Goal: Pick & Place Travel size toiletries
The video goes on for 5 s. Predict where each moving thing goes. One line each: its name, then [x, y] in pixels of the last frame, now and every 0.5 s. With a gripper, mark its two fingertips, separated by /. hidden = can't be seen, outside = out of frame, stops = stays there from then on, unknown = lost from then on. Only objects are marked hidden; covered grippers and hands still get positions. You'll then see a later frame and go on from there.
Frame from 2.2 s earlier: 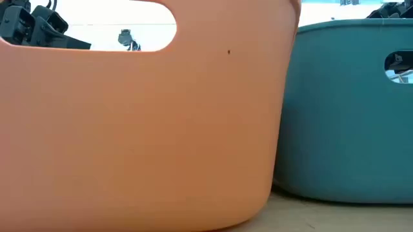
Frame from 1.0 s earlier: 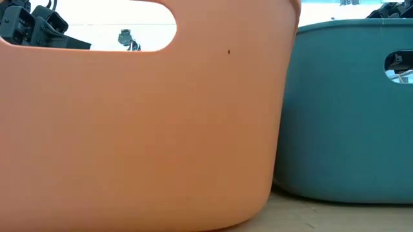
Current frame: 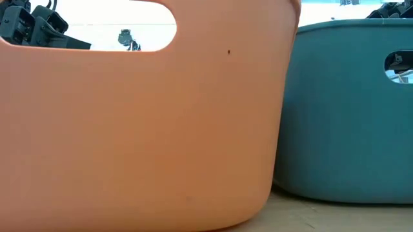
right gripper: [361, 24]/[361, 24] [360, 24]/[360, 24] [350, 19]/[351, 20] [340, 14]/[342, 15] outside outside outside outside outside outside outside

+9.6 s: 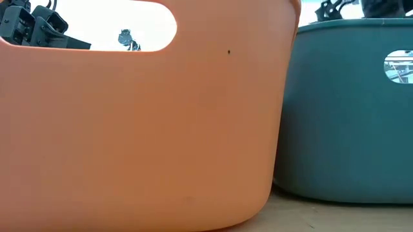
right gripper: outside outside outside outside outside outside outside outside [348, 23]/[365, 23] [336, 38]/[371, 31] outside

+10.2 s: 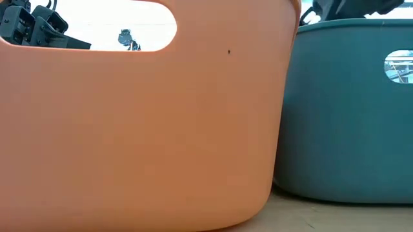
left gripper: [90, 46]/[90, 46] [90, 46]/[90, 46] [91, 35]/[99, 46] [102, 37]/[109, 47] outside outside outside outside outside outside outside

